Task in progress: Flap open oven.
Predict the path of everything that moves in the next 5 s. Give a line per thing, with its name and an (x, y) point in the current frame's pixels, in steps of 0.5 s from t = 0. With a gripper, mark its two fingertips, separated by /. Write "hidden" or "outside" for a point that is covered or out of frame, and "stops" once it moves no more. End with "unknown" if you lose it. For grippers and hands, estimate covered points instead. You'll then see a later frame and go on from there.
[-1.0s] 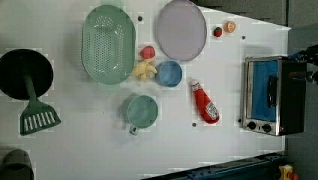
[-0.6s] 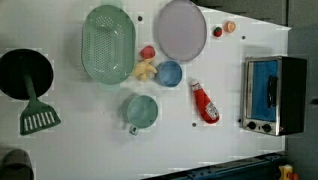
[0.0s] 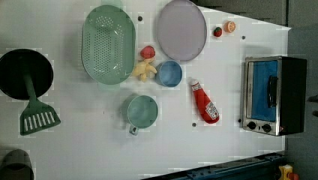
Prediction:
blue oven door: (263, 91) (263, 91) (263, 91) (263, 91) (263, 91) (263, 91) (262, 91) (261, 91) (254, 91) (244, 91) (233, 91)
robot gripper: (308, 99)/(313, 113) (293, 109)/(297, 113) (299, 110)/(303, 112) (297, 102)/(301, 102) (284, 98)/(288, 98) (272, 97)/(277, 97) (269, 95)/(274, 95) (265, 93)/(270, 94) (248, 92)/(253, 92) (232, 93)/(237, 93) (220, 94)/(224, 94)

